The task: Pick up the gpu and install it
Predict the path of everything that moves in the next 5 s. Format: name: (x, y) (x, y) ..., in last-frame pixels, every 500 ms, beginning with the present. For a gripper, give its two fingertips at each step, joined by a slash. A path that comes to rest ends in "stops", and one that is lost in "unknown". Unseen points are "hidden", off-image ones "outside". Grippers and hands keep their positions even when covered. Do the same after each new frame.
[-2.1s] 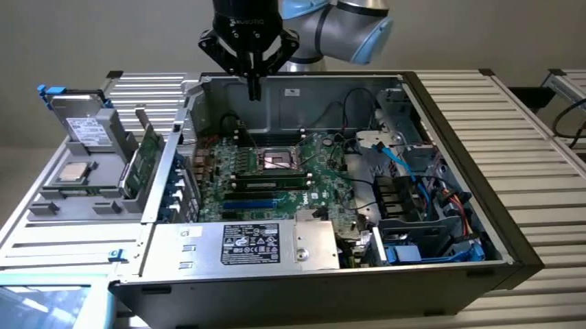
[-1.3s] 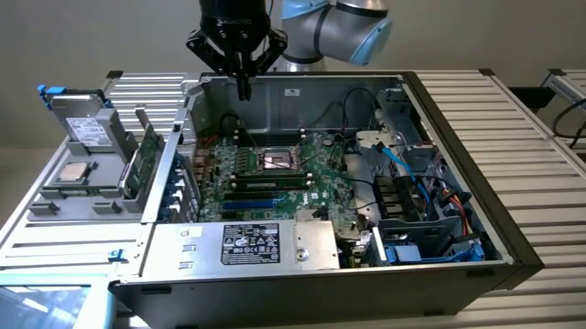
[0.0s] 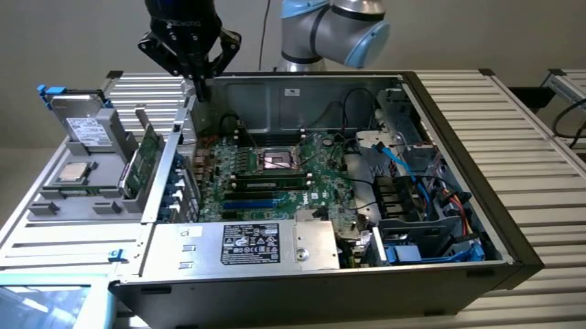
gripper: (207, 98)/(205, 98) (191, 99)/(190, 99) (176, 101)/(175, 101) (161, 102)/(159, 102) (146, 103)/(144, 103) (131, 104)/(130, 104) (117, 104)/(116, 104) (109, 101)/(108, 101) stops

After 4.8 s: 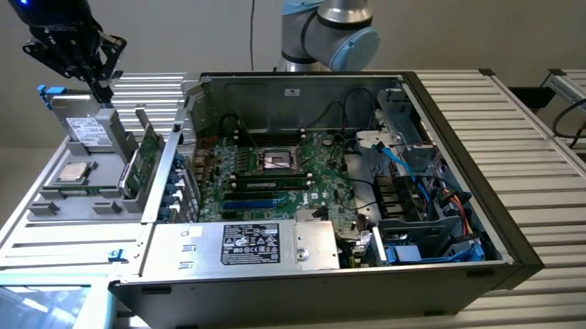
gripper: (107, 100)/(106, 100) (107, 100)/(106, 100) (114, 100)/(99, 100) (118, 102)/(97, 102) (119, 108)/(97, 108) (119, 117)/(97, 117) (121, 122)/(99, 123) (123, 127)/(102, 127) (125, 131)/(104, 131) (127, 135)/(106, 135) (129, 139)/(109, 139)

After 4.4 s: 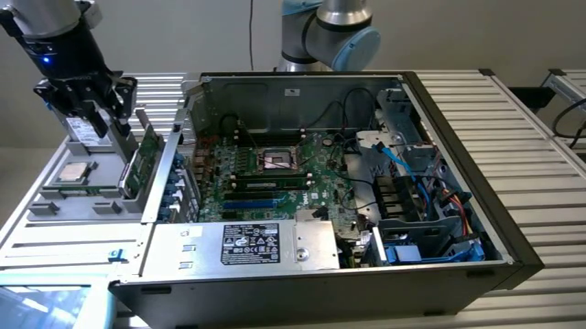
gripper: (127, 134)/(106, 135) (129, 138)/(108, 139) (131, 142)/(110, 142) (132, 146)/(113, 146) (135, 150)/(115, 150) (139, 152)/(120, 152) (141, 154)/(122, 154) (141, 154)/(123, 154) (142, 157)/(123, 157) (144, 159)/(125, 160) (146, 163)/(127, 163)

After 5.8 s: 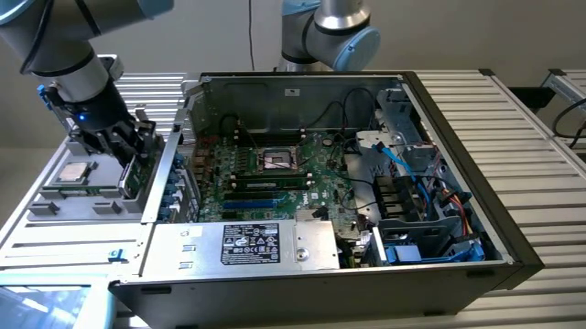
green graphics card: (141, 163) (141, 163) (141, 163) (141, 163) (139, 160) (137, 156) (135, 153) (131, 146) (126, 137) (121, 127) (116, 116)
gripper: (147, 165)/(129, 165) (147, 165)/(129, 166) (148, 166)/(130, 167) (148, 166)/(131, 167) (144, 167)/(135, 167) (144, 166)/(135, 167) (140, 158)/(131, 159) (136, 150)/(126, 150) (131, 140)/(121, 140) (126, 130)/(116, 131) (122, 119)/(110, 120)

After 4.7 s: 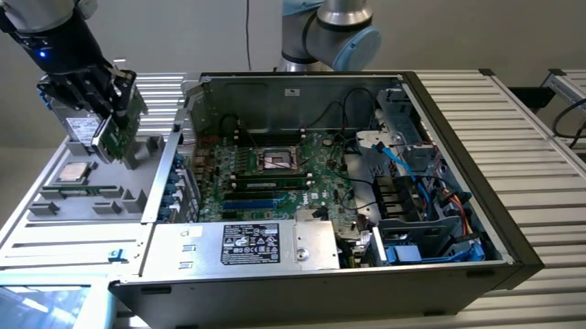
green graphics card: (119, 122) (114, 111) (109, 100) (108, 89) (118, 84) (129, 80) (142, 79) (156, 79) (169, 78) (182, 77) (197, 77)
gripper: (124, 126)/(114, 126) (119, 115)/(108, 115) (114, 103)/(103, 104) (115, 91)/(103, 91) (126, 84)/(113, 84) (135, 81)/(122, 81) (145, 77)/(133, 76) (159, 73)/(146, 72) (175, 72)/(162, 71) (190, 71)/(177, 71) (206, 71)/(193, 71)

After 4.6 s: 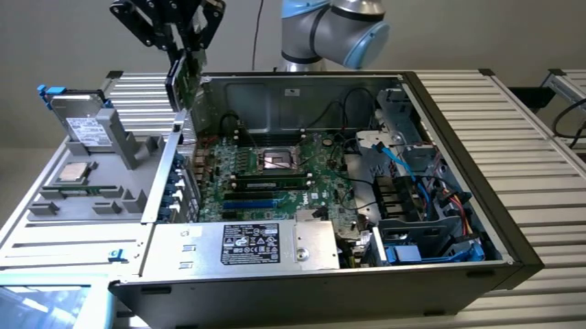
green graphics card: (185, 77) (200, 78) (215, 78) (228, 81) (239, 86) (252, 86) (267, 85) (282, 86) (290, 86) (297, 87) (303, 87)
gripper: (193, 71)/(181, 71) (209, 71)/(196, 71) (224, 72)/(211, 72) (239, 73)/(226, 73) (249, 77)/(236, 77) (260, 80)/(247, 80) (275, 82)/(262, 81) (288, 83)/(276, 82) (300, 83)/(287, 83) (308, 84)/(295, 83) (307, 84)/(295, 83)

